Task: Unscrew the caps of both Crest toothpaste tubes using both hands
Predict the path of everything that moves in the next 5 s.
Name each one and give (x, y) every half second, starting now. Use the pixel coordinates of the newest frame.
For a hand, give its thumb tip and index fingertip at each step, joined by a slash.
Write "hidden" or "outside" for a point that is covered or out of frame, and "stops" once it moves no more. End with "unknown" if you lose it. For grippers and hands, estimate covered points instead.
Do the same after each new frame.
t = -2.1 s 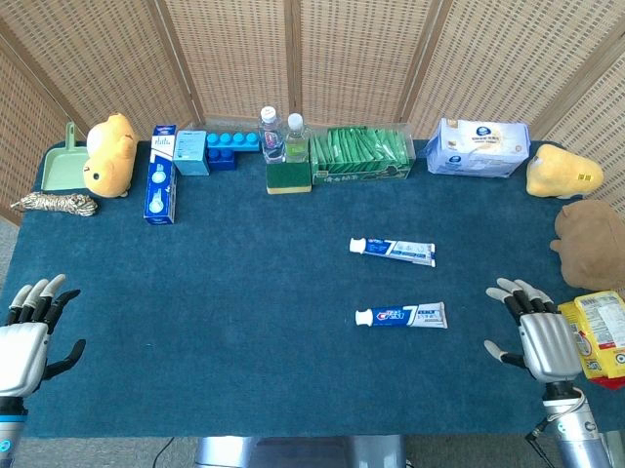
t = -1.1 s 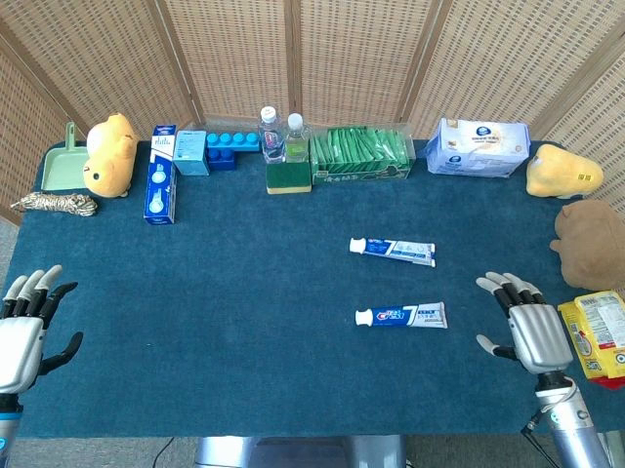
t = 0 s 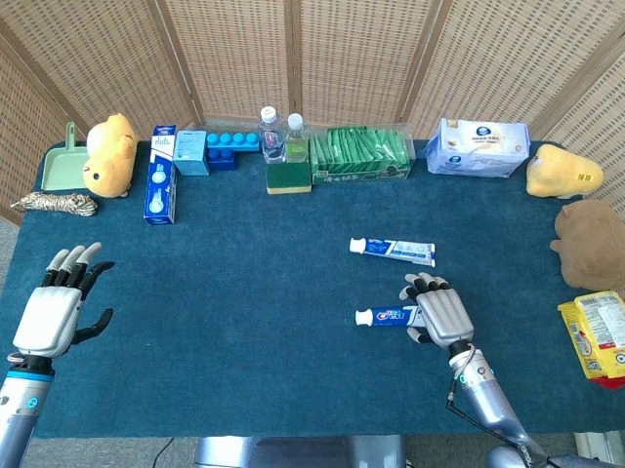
dark blue Crest toothpaste tube: (402, 316) (402, 316) (400, 317) (395, 318) (391, 320) (390, 324) (384, 328) (367, 331) (354, 336) (345, 341) (340, 343)
left robot hand: (110, 310)/(113, 263) (108, 310)/(110, 263) (103, 312)/(105, 266) (99, 314)/(99, 267) (100, 314)/(101, 267) (124, 314)/(129, 270) (164, 316)/(175, 275) (223, 321)/(241, 285) (274, 330)/(296, 299) (291, 333)/(312, 303) (295, 335)/(313, 310)
right robot hand: (409, 331)/(401, 295) (408, 331)/(400, 298) (404, 330)/(398, 303) (397, 329)/(392, 306) (400, 334)/(390, 308) (405, 340)/(392, 309) (404, 344)/(388, 308) (388, 346)/(372, 309) (375, 350)/(357, 312) (366, 354)/(347, 316) (361, 355)/(342, 318)

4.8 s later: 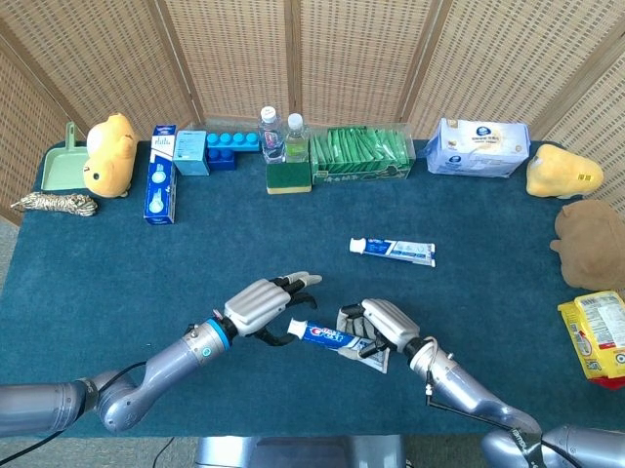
left robot hand: (295, 335)/(315, 307) (295, 334)/(311, 313) (294, 332)/(306, 317) (292, 328)/(300, 316) (290, 326)/(296, 315) (290, 328)/(294, 318) (289, 329)/(292, 321) (288, 331)/(293, 322) (285, 331)/(296, 318) (285, 334)/(299, 319) (286, 339)/(299, 326)

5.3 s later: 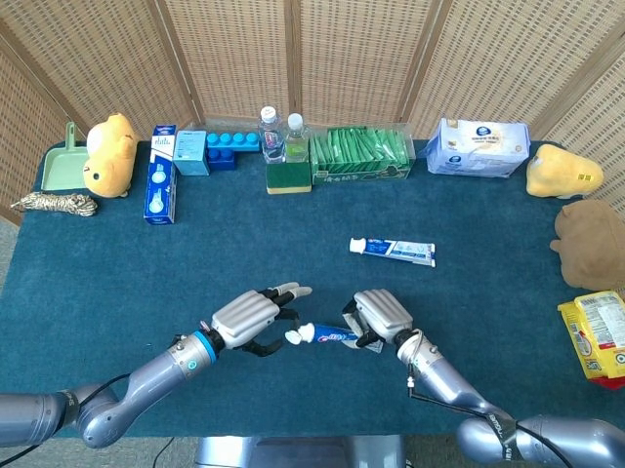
dark blue Crest toothpaste tube: (341, 335) (342, 332) (363, 322) (379, 329) (365, 333) (350, 335) stops
left robot hand: (282, 341)/(296, 328) (286, 344)/(301, 326) (255, 315)/(269, 299) (187, 287)/(198, 269) (162, 284)/(171, 264) (146, 287)/(155, 266) (127, 298)/(137, 270) (117, 298)/(126, 266) stops
right robot hand: (358, 344)/(347, 318) (355, 341)/(346, 315) (372, 335)/(363, 307) (387, 342)/(375, 313) (381, 337)/(369, 299) (374, 324)/(363, 277) (382, 292)/(372, 248) (385, 273)/(376, 231) (390, 263)/(383, 225) (397, 261)/(389, 224) (396, 261)/(389, 227)

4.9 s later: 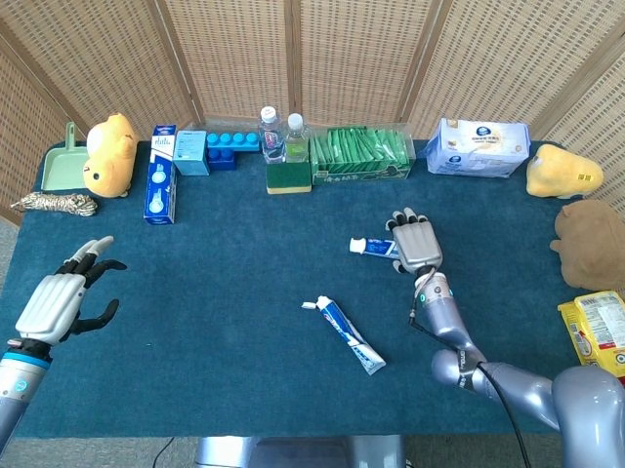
light blue Crest toothpaste tube: (394, 251) (396, 246) (397, 244) (397, 244) (397, 244) (395, 250) (390, 261) (390, 281) (374, 301) (347, 315) (333, 318)
left robot hand: (117, 300)/(126, 267) (115, 301)/(124, 268) (114, 303)/(123, 270) (114, 305)/(123, 271) (112, 306)/(120, 272) (113, 304)/(121, 269) (118, 301)/(126, 265) (161, 292)/(173, 259) (221, 291)/(236, 257) (256, 301)/(275, 268) (270, 308)/(289, 279)
right robot hand: (394, 262)/(387, 227) (401, 259)/(394, 226) (402, 257)/(395, 226) (403, 256)/(397, 228) (404, 255)/(397, 229) (403, 262)/(396, 235) (402, 274)/(394, 246) (405, 295)/(395, 266) (391, 315)/(380, 283) (365, 329)/(351, 295) (351, 333)/(337, 299)

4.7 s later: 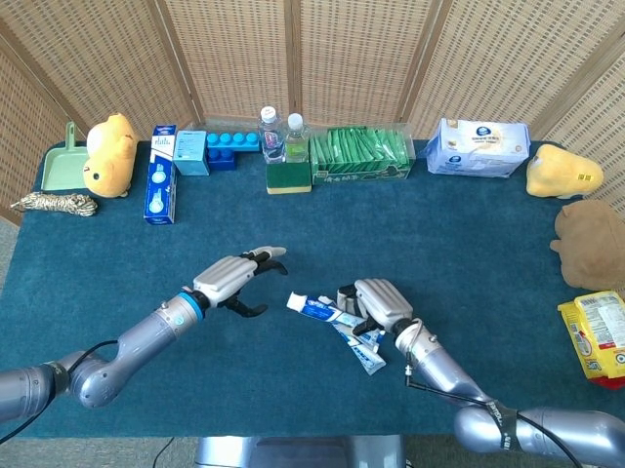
light blue Crest toothpaste tube: (337, 318) (331, 319) (327, 319) (330, 318) (333, 317) (332, 316) (331, 315) (332, 311) (336, 305) (343, 299) (375, 291)
left robot hand: (266, 306)/(286, 273) (273, 310)/(292, 283) (279, 312)/(296, 290) (281, 311)/(294, 292) (282, 309)/(292, 293) (282, 308)/(291, 293) (281, 307)/(289, 294) (278, 306)/(283, 294) (275, 310)/(282, 294) (262, 298)/(270, 281) (174, 282)/(182, 256)
right robot hand: (355, 332)/(341, 298) (348, 333)/(334, 300) (345, 333)/(330, 300) (349, 331)/(335, 298) (351, 328)/(338, 297) (351, 326)/(339, 296) (350, 326)/(338, 295) (351, 322)/(340, 291) (353, 316)/(345, 285) (360, 311)/(351, 280) (392, 303)/(383, 272)

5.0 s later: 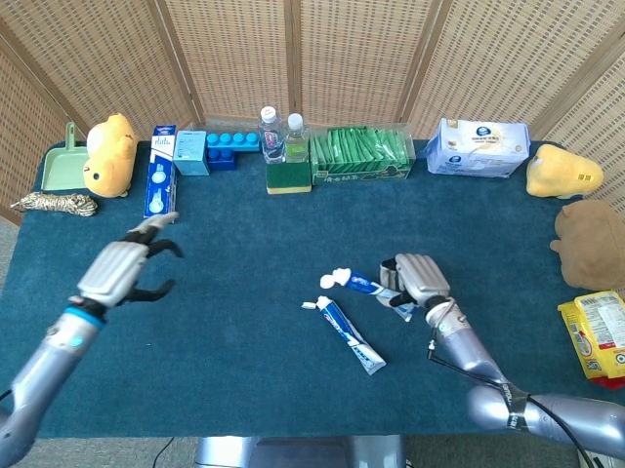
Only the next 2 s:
light blue Crest toothpaste tube: (375, 291) (387, 285) (388, 289) stops
left robot hand: (174, 282)/(182, 256) (99, 303)/(102, 272) (69, 318)/(68, 280) (56, 340)/(54, 300) (62, 351)/(58, 310)
right robot hand: (392, 303)/(383, 272) (401, 293)/(394, 257) (429, 281)/(425, 240) (471, 300)/(469, 260) (493, 317)/(493, 278)

